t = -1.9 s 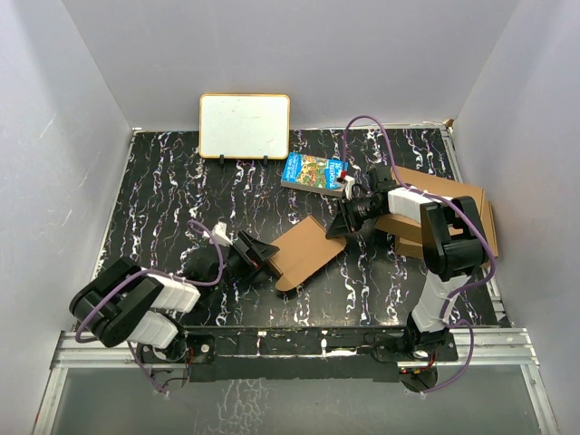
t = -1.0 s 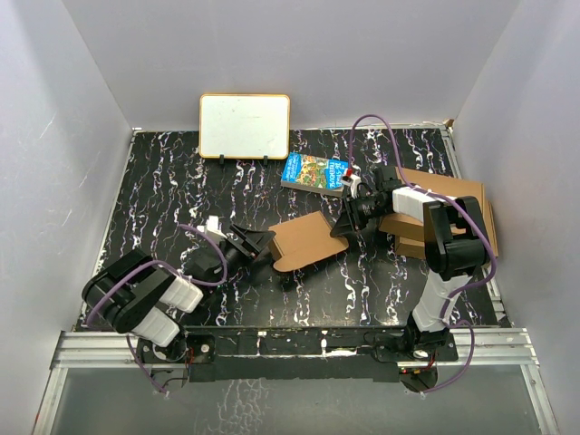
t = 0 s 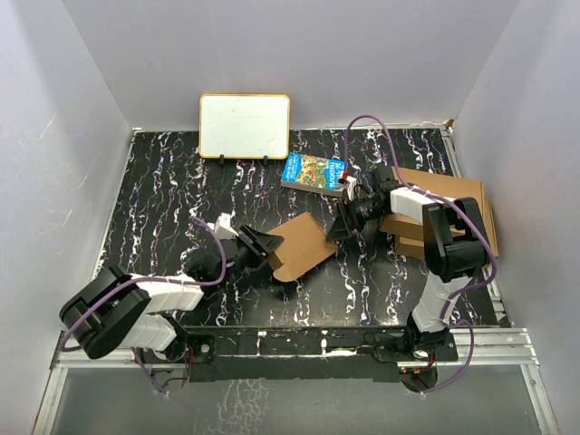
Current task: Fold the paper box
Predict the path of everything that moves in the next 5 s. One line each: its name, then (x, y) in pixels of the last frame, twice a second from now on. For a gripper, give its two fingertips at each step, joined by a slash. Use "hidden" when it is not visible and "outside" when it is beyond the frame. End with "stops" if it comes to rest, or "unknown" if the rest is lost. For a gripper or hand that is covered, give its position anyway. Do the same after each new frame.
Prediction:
small brown cardboard box: (301, 247) (290, 228) (290, 226) (290, 225) (290, 224) (291, 223) (302, 216) (284, 231) (277, 240) stops
robot's left gripper: (274, 244)/(281, 237) (265, 232)/(270, 220) (271, 233)/(274, 217) (274, 231)/(275, 215) (275, 229)/(276, 213) (271, 234)/(272, 202) (249, 229)/(252, 202) (224, 242)/(246, 230) (225, 256)/(249, 243) (230, 257)/(252, 244) (242, 254)/(264, 240)
robot's right gripper: (326, 238)/(333, 233) (331, 233)/(334, 206) (308, 247)/(304, 213) (296, 250)/(293, 218) (294, 235)/(294, 217) (294, 235)/(295, 218) (304, 227)/(309, 213) (281, 224)/(284, 221) (269, 230)/(280, 234) (291, 217)/(308, 211) (305, 233)/(306, 232)

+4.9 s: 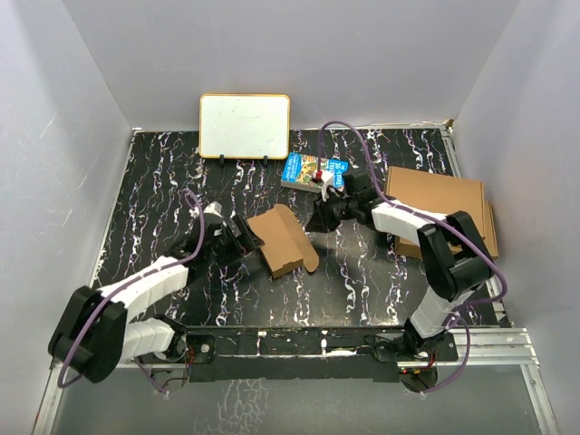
robot's left gripper: (241, 255)/(263, 241) (247, 243)/(267, 233) (237, 231)/(260, 225) (237, 249)/(258, 242) (242, 254)/(263, 246) (243, 251)/(263, 245) stops
robot's right gripper: (305, 228)/(306, 227) (291, 258)/(292, 257) (298, 256)/(301, 246) (308, 290)/(299, 267) (300, 282)/(294, 267) (298, 277)/(297, 274) (294, 274)/(293, 272) stops

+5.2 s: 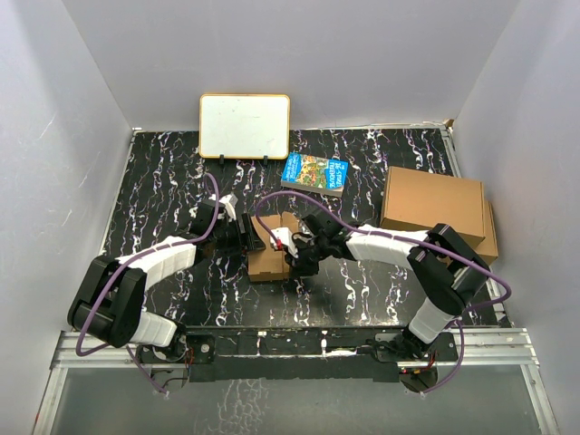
robot's left gripper: (246, 250)/(264, 246) (246, 251)/(264, 245) (244, 252)/(264, 244) (241, 253)/(258, 247) (248, 257)/(258, 253) (251, 257)/(260, 253) stops
robot's right gripper: (289, 277)/(289, 275) (285, 280)/(285, 278) (284, 281)/(284, 279) (284, 281)/(284, 279) (285, 281)/(284, 280) (285, 283)/(285, 281) (284, 285)/(284, 284) (283, 286)/(283, 283) (287, 282)/(286, 274) (290, 286)/(288, 277) (288, 286)/(288, 282)

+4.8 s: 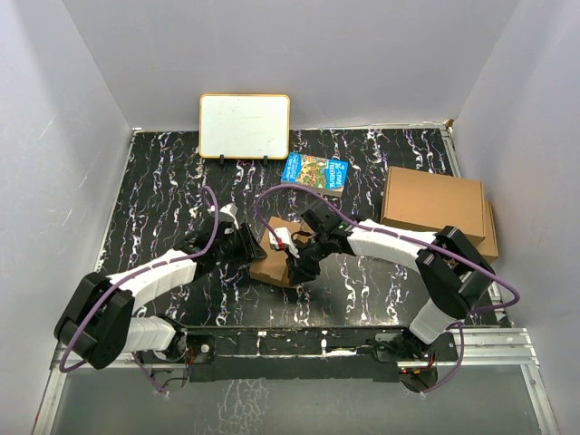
robot's left gripper: (255, 259)/(265, 254) (255, 259)/(265, 254) (254, 259)/(265, 254) (254, 259)/(265, 254) (254, 259)/(265, 254) (255, 258)/(265, 254) (256, 258)/(266, 254) (256, 258)/(266, 253) (246, 252)/(263, 246) (245, 263)/(247, 262) (250, 281)/(252, 280)
robot's right gripper: (289, 284)/(288, 279) (289, 288)/(288, 284) (290, 288)/(289, 282) (291, 287)/(290, 281) (290, 289)/(289, 284) (290, 288)/(290, 287) (287, 287)/(287, 285) (282, 285)/(282, 281) (298, 258)/(299, 250) (311, 212)/(311, 211) (305, 218)/(305, 216)

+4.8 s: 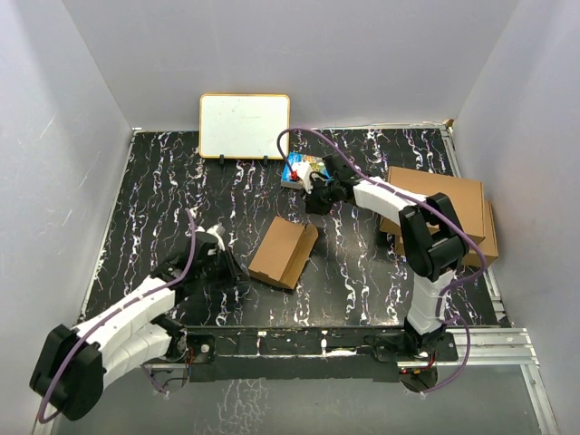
small brown cardboard box: (283, 253) (289, 244) (294, 238) (294, 238) (294, 240) (294, 245) (290, 248) (288, 248) (288, 248) (292, 248) (295, 246)
robot's left gripper: (247, 280)/(250, 279) (252, 270)/(255, 269) (250, 250)/(255, 249) (245, 250)/(251, 249) (245, 264)/(250, 262) (251, 252)/(256, 251) (261, 229)/(266, 228) (260, 210)/(270, 210) (245, 219)/(254, 218) (273, 247)/(281, 245) (277, 244)/(286, 242)
robot's right gripper: (306, 211)/(306, 210) (313, 234)/(313, 233) (327, 220)/(328, 216) (321, 202)/(326, 196) (316, 211)/(317, 209) (320, 229)/(321, 227) (322, 262)/(322, 260) (322, 267)/(322, 256) (316, 231)/(321, 219) (324, 229)/(326, 227) (325, 247)/(326, 244)

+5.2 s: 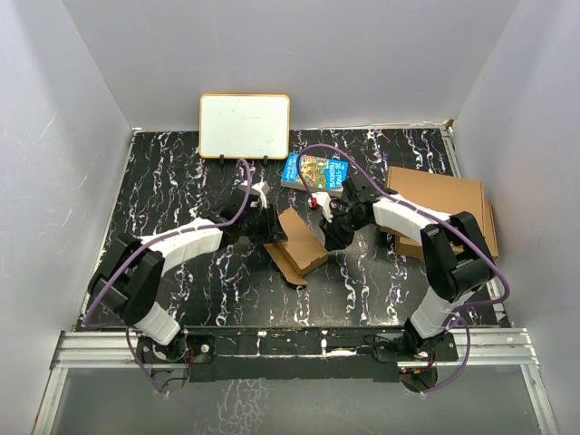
robot's left gripper: (278, 240)/(287, 239) (273, 237)/(283, 239) (290, 274)/(297, 293) (292, 277)/(297, 296) (299, 274)/(302, 289) (297, 276)/(300, 290) (298, 277)/(300, 287) (298, 279)/(299, 284) (299, 278)/(299, 281) stops
robot's right gripper: (325, 250)/(326, 247) (334, 236)/(338, 227) (315, 240)/(320, 226) (320, 238)/(327, 225) (318, 239)/(326, 230) (317, 240)/(325, 231) (317, 239)/(325, 232) (316, 239)/(324, 231) (315, 242)/(322, 237) (315, 246)/(323, 242) (316, 246)/(323, 243)

